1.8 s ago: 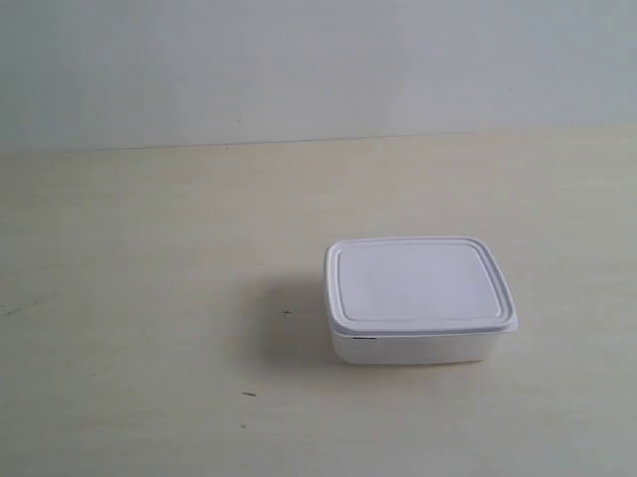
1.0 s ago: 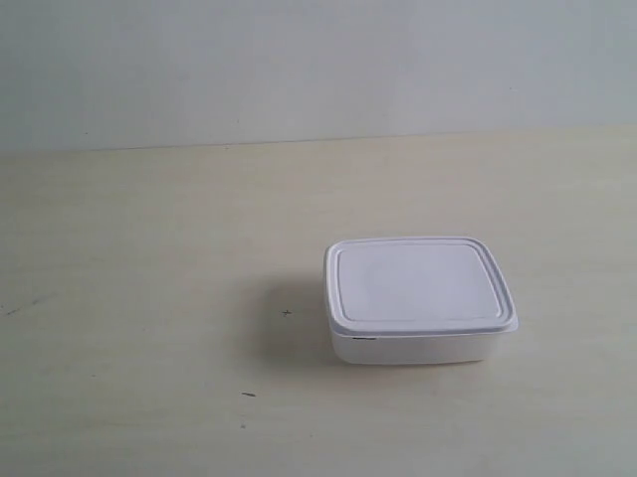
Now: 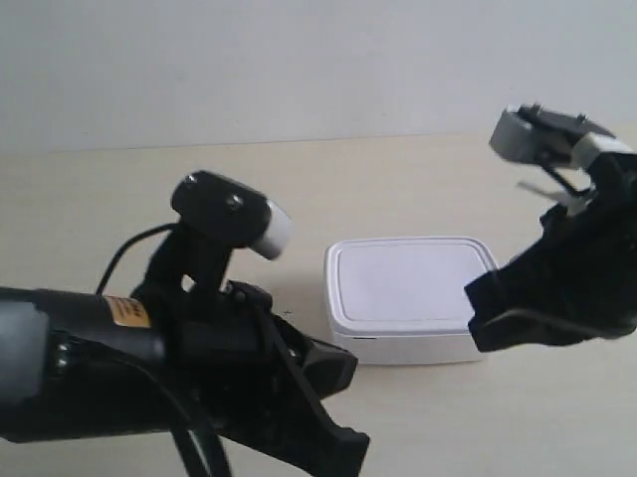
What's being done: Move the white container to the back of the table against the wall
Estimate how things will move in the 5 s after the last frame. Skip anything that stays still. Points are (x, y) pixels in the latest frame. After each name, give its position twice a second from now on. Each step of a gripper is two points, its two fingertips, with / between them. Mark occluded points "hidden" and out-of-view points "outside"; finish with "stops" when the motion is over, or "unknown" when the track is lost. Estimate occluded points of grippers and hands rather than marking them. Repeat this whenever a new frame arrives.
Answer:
white lidded container: (419, 300) (419, 300) (419, 300) (407, 279) (393, 246) (380, 209) (369, 178) (362, 160) (359, 153) (357, 149) (355, 145)
robot's left gripper: (353, 368)/(354, 369) (387, 392)/(389, 393) (415, 402)/(416, 403) (380, 357)/(382, 358) (366, 299)/(367, 300) (359, 254)/(360, 255) (349, 212)/(350, 212) (349, 181)/(350, 181) (346, 179)/(347, 179) (345, 171)/(346, 171) (337, 165)/(338, 165)
robot's right gripper: (473, 333)/(474, 333) (484, 399)/(485, 399) (473, 385)/(474, 385) (465, 343)/(466, 343) (430, 290)/(431, 290) (397, 242)/(398, 242) (390, 211)/(391, 211) (379, 189)/(380, 189) (373, 190)/(373, 190) (370, 185)/(370, 185) (362, 172)/(362, 173)

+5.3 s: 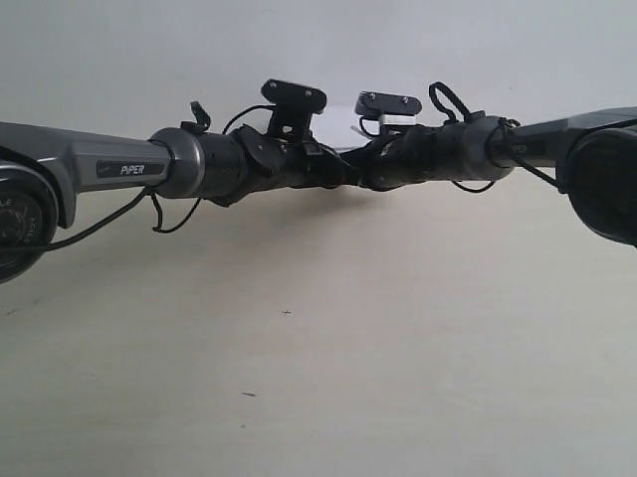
robot's left gripper: (334, 164)/(335, 165) (329, 140)/(330, 140) (186, 104)/(188, 104) outside outside outside outside outside outside outside outside
robot's right gripper: (355, 174)/(356, 174) (363, 158)/(364, 158) (426, 33)/(427, 33) outside outside outside outside outside outside outside outside

